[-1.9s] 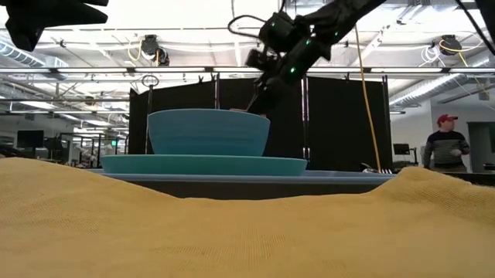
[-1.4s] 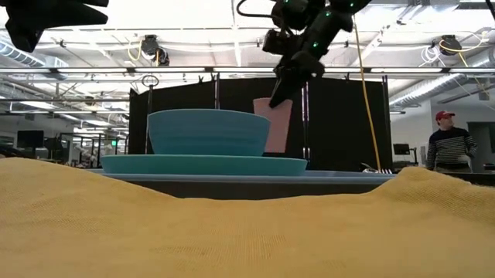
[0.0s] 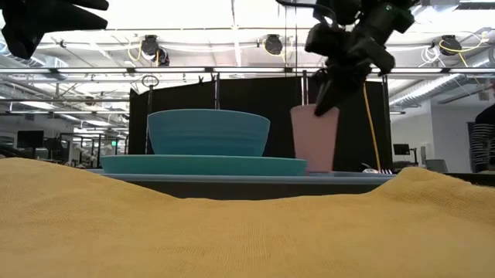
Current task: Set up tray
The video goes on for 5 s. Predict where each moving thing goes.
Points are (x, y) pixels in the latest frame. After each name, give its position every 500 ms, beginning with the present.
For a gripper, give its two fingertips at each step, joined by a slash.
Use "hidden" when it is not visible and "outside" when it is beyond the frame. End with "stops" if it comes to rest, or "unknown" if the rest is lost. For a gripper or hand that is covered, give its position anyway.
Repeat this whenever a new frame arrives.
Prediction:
pink cup: (315, 139) (310, 142) (308, 149) stops
robot's left gripper: (108, 22)/(108, 5) (108, 22)/(108, 5) (108, 23)/(108, 5) (108, 23)/(108, 6) (108, 23)/(108, 6) (108, 23)/(107, 6) (108, 23)/(107, 6) (107, 29)/(106, 12) (118, 2)/outside outside outside
robot's right gripper: (312, 119)/(312, 119) (308, 122)/(308, 122) (305, 132)/(305, 132) (306, 131)/(306, 131) (303, 129)/(302, 129) (302, 127)/(300, 128) (302, 116)/(297, 119) (301, 85)/(296, 89) (303, 71)/(296, 78) (303, 68)/(296, 75) (305, 71)/(295, 79)

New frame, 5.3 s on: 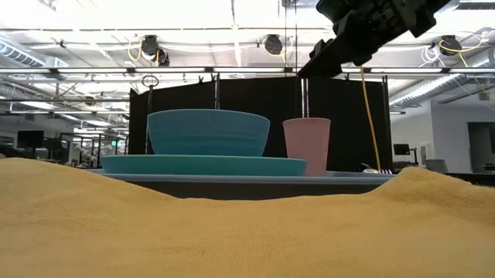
yellow cloth napkin: (244, 227) (244, 227) (247, 226) (247, 226) (248, 226) (249, 226) (249, 227) (249, 228) (249, 229) (216, 230) (186, 230)
robot's right gripper: (305, 69)/(295, 78) (301, 63)/(292, 73) (301, 63)/(292, 73) (301, 64)/(292, 73) (301, 64)/(292, 73) (299, 67)/(291, 76) (297, 64)/(289, 73) (297, 63)/(289, 72) (296, 62)/(288, 71) (297, 62)/(288, 71) (306, 41)/(293, 55)

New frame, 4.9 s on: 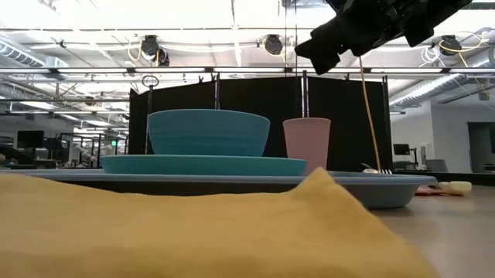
yellow cloth napkin: (189, 230) (175, 228) (166, 225) (152, 216) (132, 194) (119, 167) (134, 154) (159, 134) (173, 126) (162, 135) (175, 144)
robot's left gripper: outside outside outside outside outside (38, 37)/(38, 37) (95, 42)/(94, 42) (116, 12)/(116, 12) (138, 14)/(138, 13) outside (146, 6)/(146, 6)
robot's right gripper: (305, 43)/(292, 56) outside/(308, 15) (328, 8)/(304, 27) (286, 30)/(257, 53) (287, 15)/(252, 46) outside/(234, 14) outside/(140, 29) outside/(133, 28) outside/(136, 34) (131, 22)/(152, 60) outside/(145, 49)

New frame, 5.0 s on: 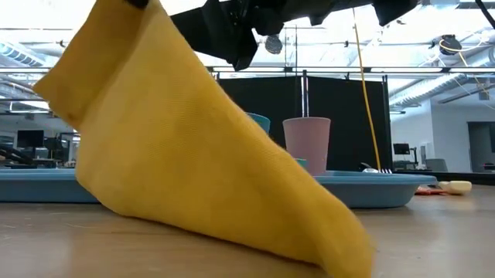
yellow cloth napkin: (175, 144) (193, 148) (193, 133) (218, 129) (230, 127) (237, 123) (270, 119) (290, 116) (287, 115) (280, 117) (243, 112)
robot's left gripper: (146, 6)/(146, 6) outside outside outside outside (92, 83)/(83, 41) (77, 83)/(55, 55) (89, 83)/(62, 70) (111, 60)/(82, 44) (119, 83)/(106, 77) (72, 25)/(70, 24)
robot's right gripper: outside/(145, 49) (130, 19)/(144, 52) (133, 23)/(133, 25) (148, 14)/(148, 15) (152, 23)/(152, 23) (151, 6)/(151, 6) outside outside outside outside outside

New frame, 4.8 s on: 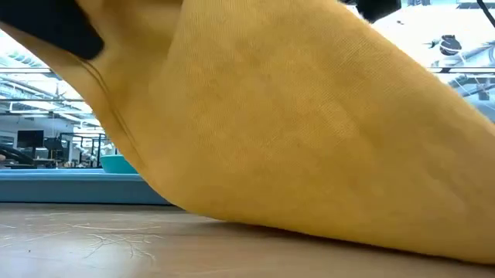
yellow cloth napkin: (274, 120) (198, 100) (121, 74) (66, 73) (43, 77) (36, 74) (50, 85) (65, 97) (75, 98) (86, 99) (90, 97)
robot's left gripper: (106, 50)/(104, 48) outside outside outside outside outside outside outside outside outside outside
robot's right gripper: outside outside outside outside outside outside (73, 19)/(73, 19) (83, 29)/(83, 29) (99, 50)/(99, 50) (106, 59)/(106, 59) outside

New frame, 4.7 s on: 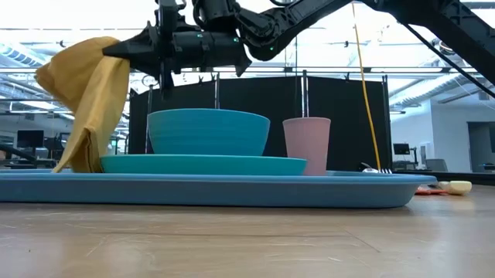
yellow cloth napkin: (87, 99) (92, 96) (102, 85) (123, 59) (119, 57) (107, 69) (114, 67) (80, 124) (59, 162) stops
robot's left gripper: outside outside outside outside outside outside outside outside outside outside (71, 109)/(71, 108)
robot's right gripper: (106, 58)/(106, 58) outside (106, 45)/(106, 45) outside (111, 28)/(111, 28) outside (110, 33)/(109, 44) (108, 41)/(113, 77) outside outside outside

